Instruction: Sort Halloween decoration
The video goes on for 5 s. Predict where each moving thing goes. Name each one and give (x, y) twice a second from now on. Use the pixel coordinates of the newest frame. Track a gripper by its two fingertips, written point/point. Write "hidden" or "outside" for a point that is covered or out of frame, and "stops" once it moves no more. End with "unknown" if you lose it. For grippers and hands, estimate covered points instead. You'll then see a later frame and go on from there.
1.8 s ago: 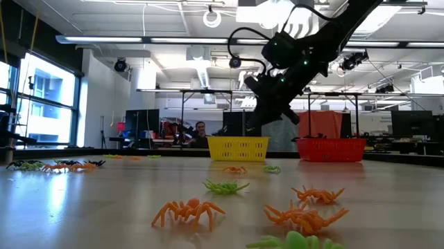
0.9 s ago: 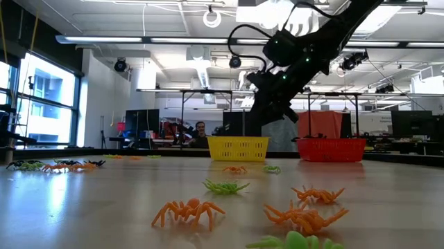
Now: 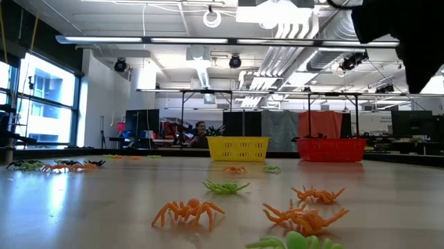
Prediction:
green toy spider: (272, 169) (272, 169) (272, 169) (272, 169) (267, 169) (263, 169) (270, 169) (277, 169) stops
robot's right gripper: (410, 85)/(413, 92) (328, 89)/(333, 98) (283, 140)/(289, 143) (264, 158)/(270, 161) (262, 171)/(268, 173) (267, 185)/(272, 186) (268, 182)/(268, 182) (263, 151)/(263, 151) (277, 156)/(277, 156) (278, 154)/(283, 160) (271, 173)/(279, 177)

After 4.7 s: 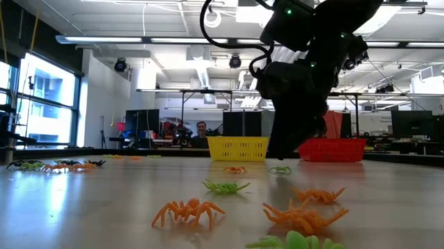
green toy spider: (280, 169) (280, 169) (282, 169) (282, 169) (282, 169) (285, 169) (295, 169) (292, 165) (271, 140) (250, 122) (246, 128)
robot's right gripper: (270, 153)/(277, 159) (277, 179)/(285, 182) (284, 182)/(289, 184) (283, 182)/(289, 184) (283, 182)/(289, 184) (288, 184)/(292, 185) (298, 186)/(299, 186) (291, 177)/(291, 177) (264, 141)/(264, 141) (234, 114)/(234, 114) (238, 126)/(238, 126)

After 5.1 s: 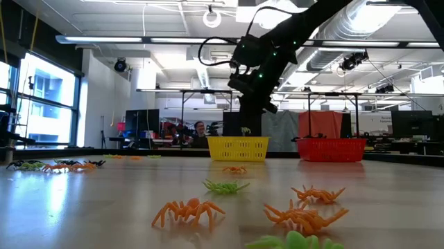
robot's left gripper: outside outside (140, 53)/(141, 55) (133, 107)/(134, 109) (138, 106)/(140, 108) (133, 115)/(135, 116) (117, 145)/(118, 147) (121, 149)/(121, 153) (115, 156)/(115, 160) (113, 159)/(114, 161) (111, 159)/(111, 159)
robot's right gripper: (238, 128)/(238, 128) (244, 130)/(249, 132) (252, 64)/(254, 68) (325, 35)/(327, 36) (334, 26)/(337, 27) (331, 24)/(334, 26) (331, 22)/(333, 24) (330, 22)/(332, 24) stops

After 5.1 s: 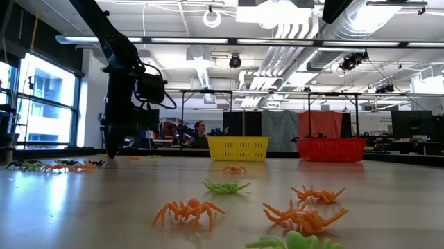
green toy spider: (106, 156) (121, 127) (108, 76) (111, 99) (114, 121) (117, 149) (119, 155) (120, 156) (121, 156) (119, 157) (117, 155)
orange toy spider: (113, 157) (126, 124) (117, 72) (118, 97) (120, 122) (122, 150) (124, 157) stops
robot's left gripper: (110, 157)/(110, 157) (130, 120)/(130, 120) (120, 69)/(120, 69) (118, 75)/(118, 75) (119, 116)/(119, 116) (122, 152)/(122, 152) (127, 151)/(128, 152) (124, 151)/(127, 152) (124, 151)/(128, 152) (118, 162)/(121, 164) (122, 152)/(123, 152)

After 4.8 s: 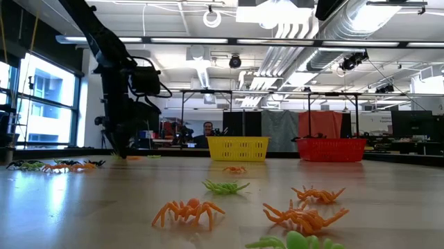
orange toy spider: (126, 158) (123, 154) (122, 138) (121, 123) (96, 49) hidden hidden hidden hidden hidden hidden
robot's left gripper: (121, 156)/(122, 157) (123, 151)/(123, 151) (124, 145)/(124, 145) (125, 128)/(125, 128) (69, 29)/(69, 29) outside outside outside (125, 109)/(126, 107) (135, 138)/(137, 138) (133, 159)/(134, 160)
robot's right gripper: (319, 19)/(322, 20) (319, 19)/(321, 20) (318, 18)/(320, 20) (317, 18)/(320, 19) (314, 17)/(316, 18) (312, 16)/(315, 18) (316, 16)/(318, 18) (316, 11)/(319, 13) stops

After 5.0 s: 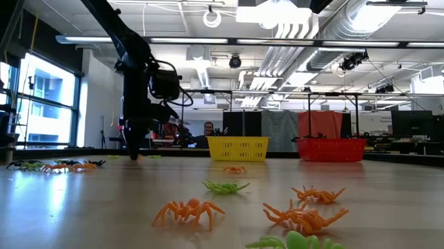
robot's left gripper: (133, 159)/(134, 160) (131, 163)/(132, 164) (139, 133)/(140, 133) (97, 51)/(97, 51) outside outside outside outside outside (133, 47)/(131, 48) (153, 98)/(153, 99)

